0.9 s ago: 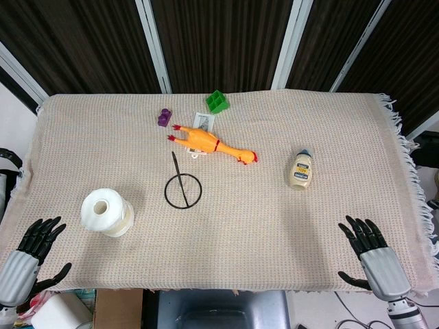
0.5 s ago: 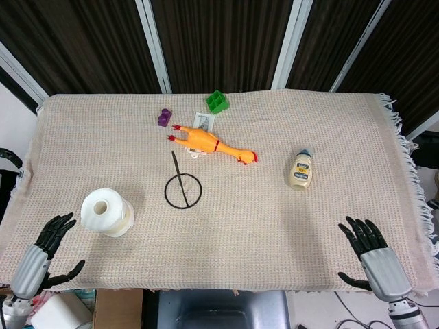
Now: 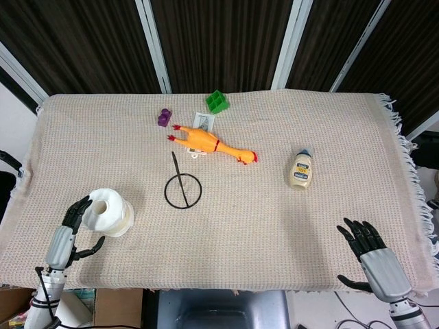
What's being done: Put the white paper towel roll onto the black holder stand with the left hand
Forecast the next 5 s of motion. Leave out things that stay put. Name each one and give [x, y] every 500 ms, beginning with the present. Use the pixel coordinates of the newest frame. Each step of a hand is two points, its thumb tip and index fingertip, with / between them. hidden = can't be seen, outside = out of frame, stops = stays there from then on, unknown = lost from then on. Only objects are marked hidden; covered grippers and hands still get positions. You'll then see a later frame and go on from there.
white paper towel roll: [107, 212] [107, 212] [110, 208] [102, 178] [126, 130] [154, 142] [167, 147] [170, 151] [173, 163] [176, 186] [176, 186]
left robot hand: [104, 238]/[91, 201] [106, 231]/[92, 196] [108, 221]/[97, 192] [99, 195]/[80, 164] [122, 154]/[97, 114] [152, 167]/[134, 126] [166, 172]/[152, 130] [170, 174]/[158, 133] [172, 177]/[161, 136] [158, 186]/[146, 144] [111, 235]/[108, 197]
right robot hand: [338, 276]/[338, 227] [339, 277]/[338, 227] [340, 276]/[340, 226] [341, 280]/[340, 229] [344, 278]/[344, 227] [346, 279]/[346, 227] [347, 279]/[348, 227] [348, 278]/[349, 226] [348, 278]/[349, 226] [348, 279]/[349, 227] [345, 279]/[345, 228]

